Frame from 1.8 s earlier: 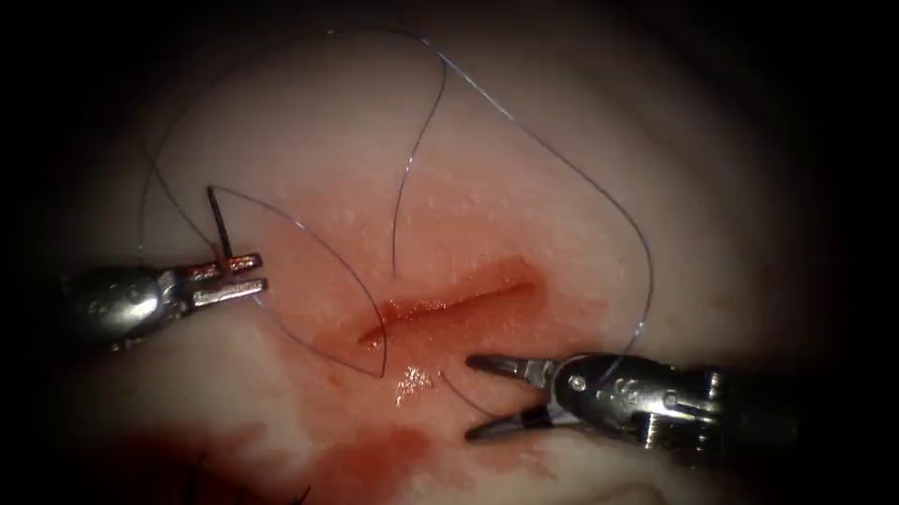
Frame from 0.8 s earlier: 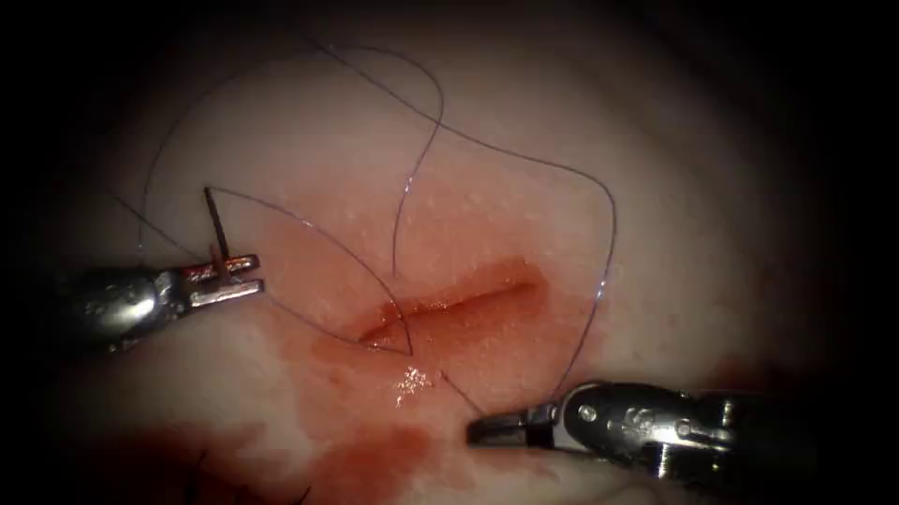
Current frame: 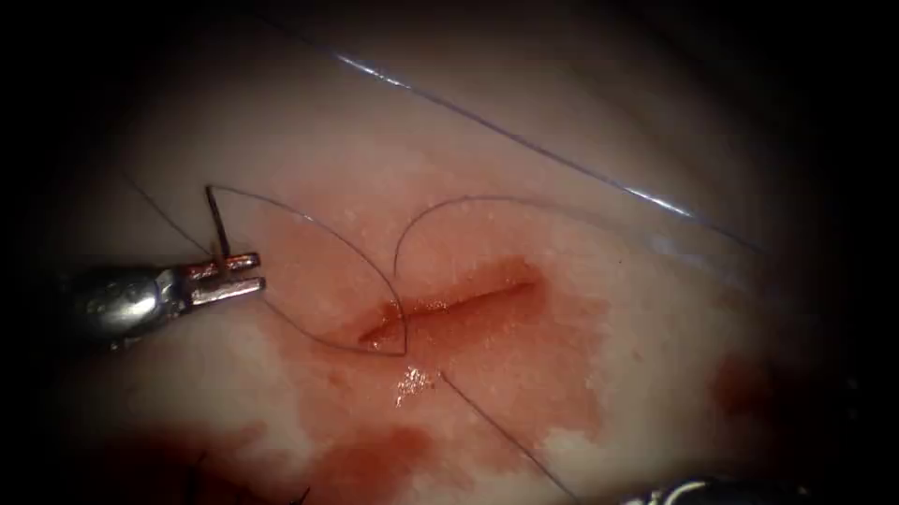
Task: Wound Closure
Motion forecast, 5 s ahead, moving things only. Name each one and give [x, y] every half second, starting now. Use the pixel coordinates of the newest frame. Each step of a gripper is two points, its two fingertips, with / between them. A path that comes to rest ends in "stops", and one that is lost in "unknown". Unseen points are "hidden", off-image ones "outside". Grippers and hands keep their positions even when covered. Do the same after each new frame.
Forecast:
blue suture thread: [464, 231] [485, 267] [483, 263] [463, 246] [413, 234] [407, 245] [399, 224] [390, 202] [388, 209] [396, 235] [400, 244]
right gripper: [579, 503]/[580, 503] [515, 394]/[523, 474] [457, 372]/[459, 435] [470, 426]/[471, 435] [483, 500]/[485, 501] [499, 476]/[500, 483] [486, 442]/[487, 450] [473, 408]/[473, 418] [476, 441]/[478, 452] [499, 495]/[501, 499] [514, 503]/[516, 503]

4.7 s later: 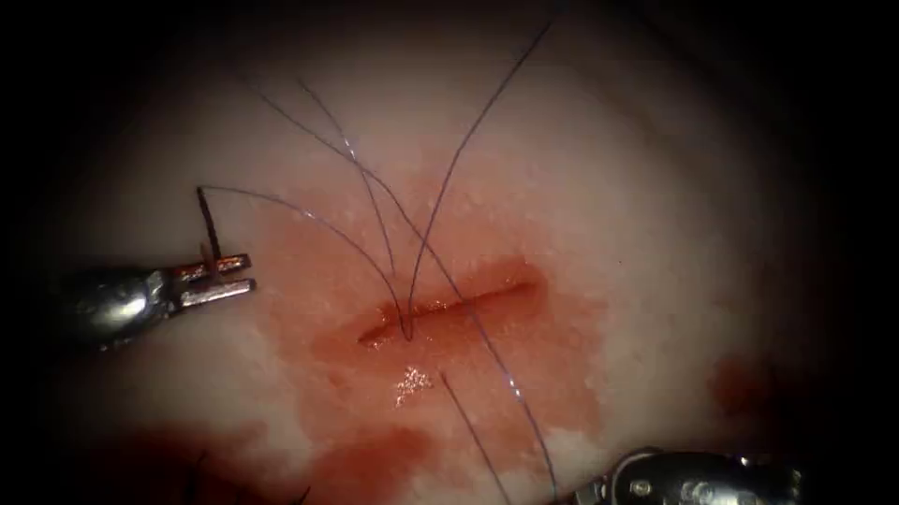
curved suture needle: [211, 234] [211, 233] [263, 183] [348, 118] [532, 81] [601, 94] [598, 82] [499, 72] [475, 70] stops
blue suture thread: [398, 243] [402, 245] [424, 232] [461, 223] [540, 229] [576, 224] [558, 213] [499, 194] [485, 189] stops
left gripper: [249, 260]/[254, 285] [249, 260]/[254, 283] [308, 209]/[314, 235] [402, 140]/[408, 167] [589, 95]/[595, 120] [652, 108]/[656, 129] [633, 32]/[638, 106] outside [428, 0]/[435, 28] [417, 34]/[422, 56] [403, 76]/[405, 90]
right gripper: [510, 503]/[511, 503] [517, 503]/[518, 503] [579, 414]/[581, 462] [633, 339]/[634, 425] [641, 339]/[639, 423] [641, 341]/[639, 422] [644, 340]/[643, 420] [646, 339]/[644, 421] [667, 337]/[667, 424] [615, 309]/[615, 407] [543, 275]/[543, 385]

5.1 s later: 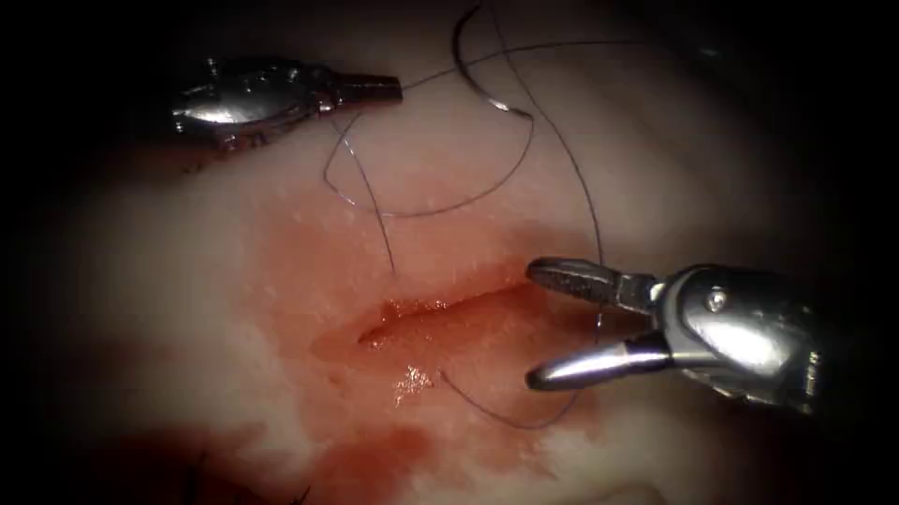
curved suture needle: [475, 70] [495, 52] [515, 34] [535, 15] [537, 17] [538, 17] [540, 18] [544, 22] [538, 24] [542, 29] [543, 31]
blue suture thread: [485, 189] [495, 186] [506, 183] [517, 180] [515, 180] [514, 180] [520, 180] [540, 184] [523, 191] [519, 195] [502, 189]
left gripper: [400, 84]/[402, 97] [393, 56]/[395, 68] [386, 28]/[389, 39] [379, 0]/[382, 10] [400, 5]/[415, 75] [447, 31]/[457, 112] [485, 61]/[488, 126] [469, 77]/[469, 88] [471, 75]/[471, 87] [485, 125]/[485, 138] [481, 191]/[481, 205]
right gripper: [528, 268]/[528, 380] [516, 282]/[516, 386] [505, 296]/[504, 391] [493, 310]/[492, 397] [587, 321]/[595, 420] [634, 314]/[645, 416] [665, 302]/[676, 403] [657, 292]/[668, 371] [563, 281]/[564, 291] [443, 245]/[438, 260] [457, 188]/[438, 229]

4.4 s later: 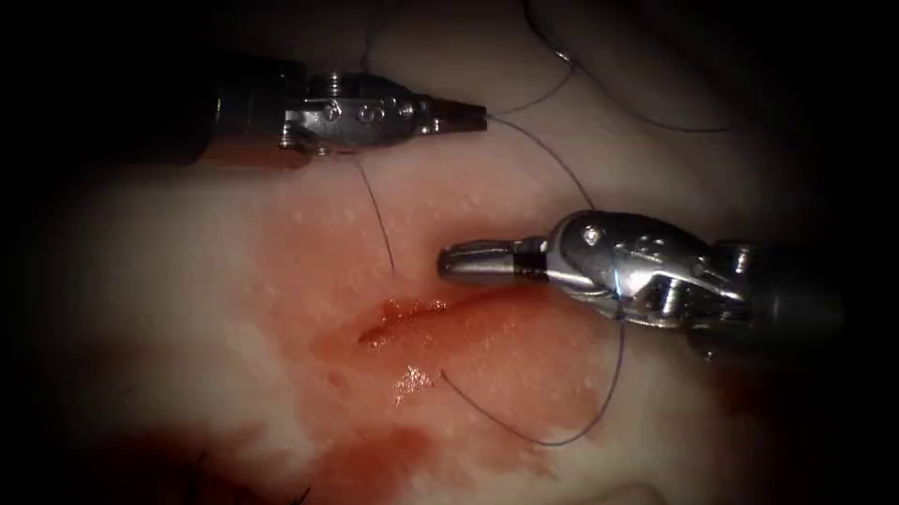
blue suture thread: [523, 196] [505, 190] [488, 184] [493, 175] [504, 165] [504, 156] [500, 150] [496, 152] [490, 159] [475, 159] [451, 155]
left gripper: [486, 112]/[486, 125] [482, 178]/[482, 192] [477, 244]/[477, 259] [472, 223]/[472, 239] [467, 181]/[467, 198] [478, 153]/[478, 169] [486, 182]/[486, 196] [485, 229]/[485, 241] [479, 278]/[479, 291] [454, 290]/[455, 304] [425, 286]/[426, 300]
right gripper: [440, 257]/[438, 267] [454, 199]/[438, 235] [468, 142]/[438, 204] [452, 163]/[423, 231] [428, 204]/[404, 272] [400, 241]/[385, 311] [389, 254]/[381, 320] [409, 236]/[400, 296] [447, 201]/[433, 255] [445, 187]/[428, 238] [417, 182]/[395, 230]

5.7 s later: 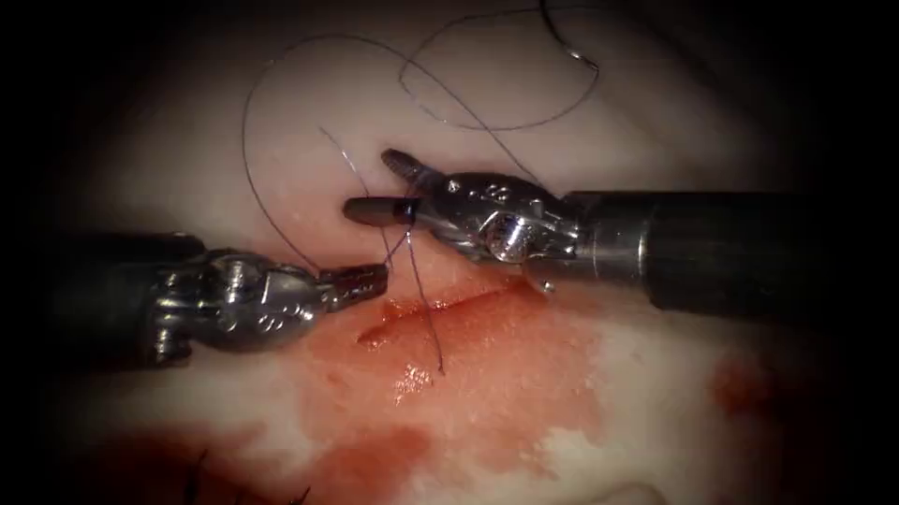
curved suture needle: [560, 34] [561, 34] [559, 34] [548, 33] [535, 31] [518, 22] [504, 17] [503, 17] [499, 15] [498, 15] [506, 20]
blue suture thread: [417, 151] [413, 151] [415, 152] [442, 153] [460, 156] [442, 171] [421, 215] [421, 232] [420, 236] [423, 231] [435, 210]
left gripper: [386, 271]/[388, 286] [376, 263]/[378, 278] [365, 240]/[366, 255] [350, 157]/[351, 171] [339, 77]/[339, 89] [342, 16]/[342, 26] [348, 0]/[348, 4] [355, 0]/[355, 5] [353, 0]/[353, 8] [355, 4]/[355, 14] [361, 16]/[361, 29]
right gripper: [384, 154]/[344, 209] [361, 172]/[342, 202] [350, 197]/[348, 207] [389, 250]/[387, 260] [422, 306]/[420, 316] [433, 375]/[432, 386] [457, 440]/[455, 450] [480, 488]/[479, 499] outside outside [477, 451]/[476, 472]

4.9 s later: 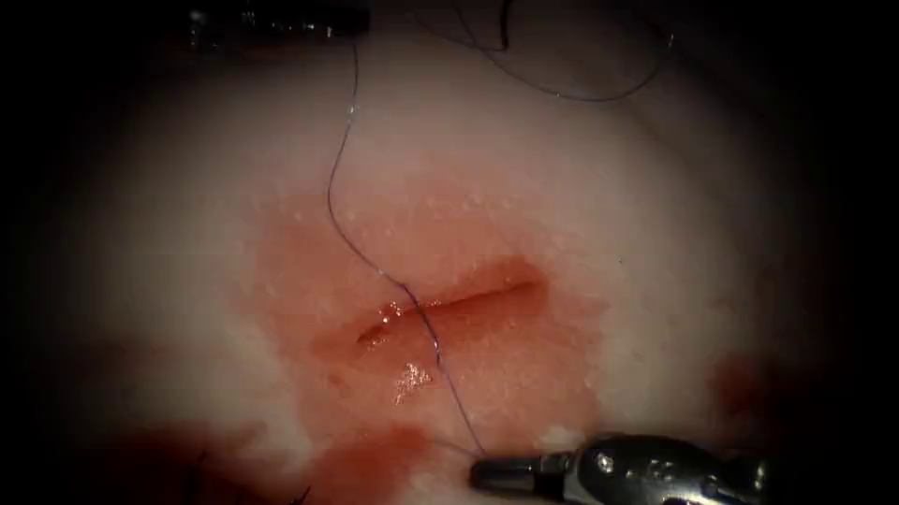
curved suture needle: [506, 20] [506, 20] [506, 20] [506, 20] [513, 25] [496, 28] stops
blue suture thread: [435, 210] [434, 210] [433, 211] [435, 213] [442, 213] [478, 210] [442, 203] [447, 196] [452, 189] [453, 198] [457, 208]
left gripper: [368, 14]/[368, 27] [335, 25]/[335, 38] [308, 42]/[308, 54] [305, 81]/[305, 95] [312, 111]/[310, 126] [313, 223]/[313, 237] [364, 286]/[364, 300] [398, 276]/[398, 289] [426, 257]/[426, 269] [434, 262]/[434, 276] [437, 282]/[437, 296]
right gripper: [472, 470]/[471, 481] [498, 375]/[500, 434] [493, 298]/[496, 383] [357, 296]/[357, 311] [243, 293]/[243, 303] [301, 203]/[299, 215] [315, 206]/[313, 217] [391, 243]/[395, 257] [419, 261]/[424, 272] [446, 289]/[452, 301] [489, 297]/[494, 307]

